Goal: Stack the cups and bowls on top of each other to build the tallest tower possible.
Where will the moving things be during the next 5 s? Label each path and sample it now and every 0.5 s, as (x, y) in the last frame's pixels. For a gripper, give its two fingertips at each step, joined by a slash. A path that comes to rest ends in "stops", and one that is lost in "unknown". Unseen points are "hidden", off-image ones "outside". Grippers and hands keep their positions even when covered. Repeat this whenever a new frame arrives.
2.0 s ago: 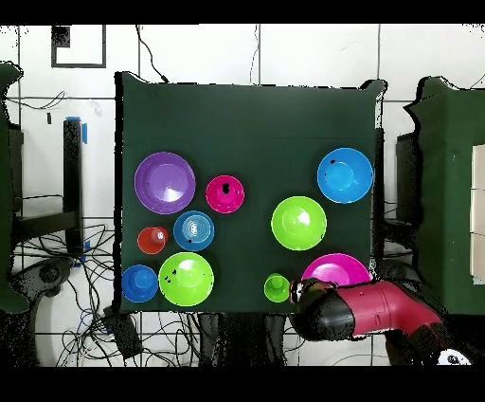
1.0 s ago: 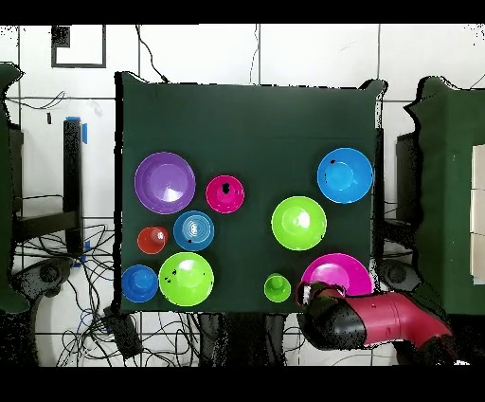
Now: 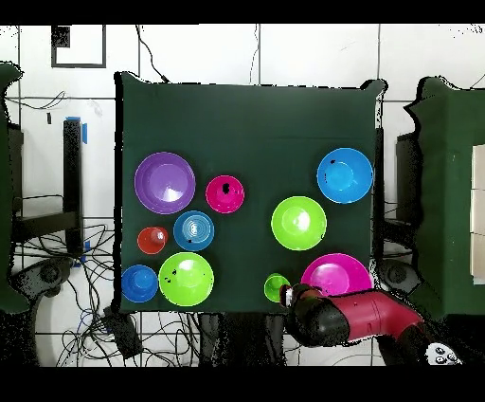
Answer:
large magenta bowl: (336, 288) (335, 288) (338, 290) (347, 295) stops
gripper: (289, 287)/(303, 287) (282, 285)/(295, 285) (287, 282)/(301, 283) (306, 279)/(320, 280) (324, 276)/(339, 279) (317, 276)/(332, 279) (297, 275)/(312, 276) (287, 273)/(301, 274) (292, 269)/(306, 270) (321, 272)/(337, 275) (336, 278)/(352, 282)

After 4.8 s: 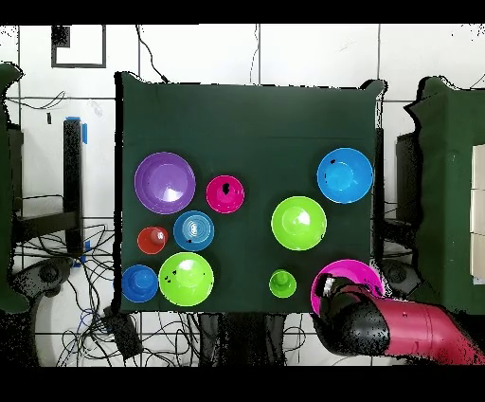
large magenta bowl: (348, 295) (348, 295) (348, 295) (348, 295) (348, 295) (348, 295) (348, 295) (345, 294) (337, 293) (330, 294) (349, 294)
gripper: (333, 277)/(350, 282) (330, 279)/(347, 283) (318, 285)/(334, 289) (317, 296)/(332, 299) (315, 295)/(331, 298) (317, 294)/(332, 297) (317, 294)/(331, 297) (311, 293)/(325, 296) (304, 297)/(317, 300) (301, 297)/(315, 300) (316, 290)/(330, 294)

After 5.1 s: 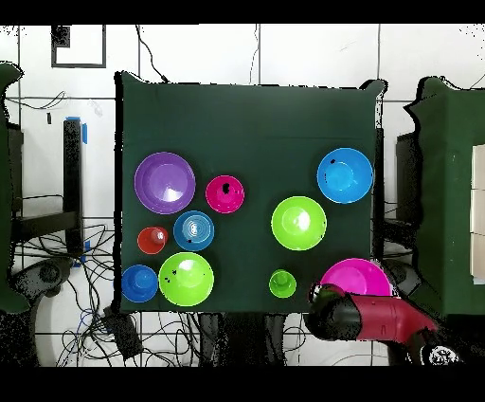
gripper: (323, 289)/(338, 293) (339, 286)/(354, 291) (332, 285)/(347, 290) (323, 285)/(337, 290) (319, 284)/(333, 289) (312, 287)/(326, 291) (300, 292)/(314, 296) (296, 293)/(309, 297) (305, 287)/(319, 291) (317, 282)/(331, 286) (314, 281)/(329, 285)

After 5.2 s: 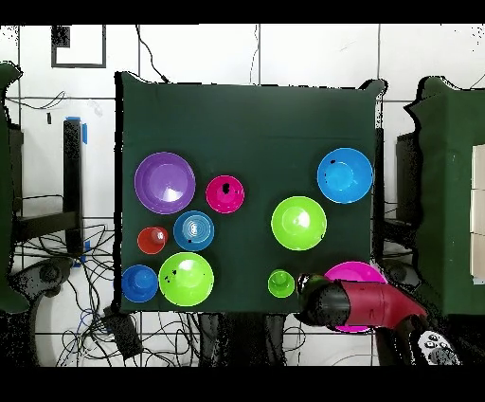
large magenta bowl: (355, 297) (354, 297) (355, 297) (355, 297) (351, 296) (343, 295) (337, 301) (338, 308) (346, 300) (352, 299) (356, 297)
gripper: (309, 282)/(323, 286) (305, 285)/(319, 288) (309, 287)/(323, 292) (309, 288)/(323, 292) (303, 289)/(316, 294) (297, 290)/(310, 294) (297, 291)/(308, 294) (304, 290)/(307, 291) (310, 287)/(312, 288) (319, 283)/(319, 284) (325, 280)/(325, 280)

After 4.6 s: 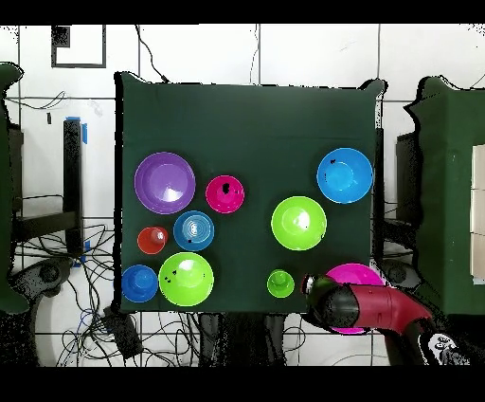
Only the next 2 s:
large magenta bowl: (354, 299) (356, 297) (355, 293) (352, 291) (344, 288)

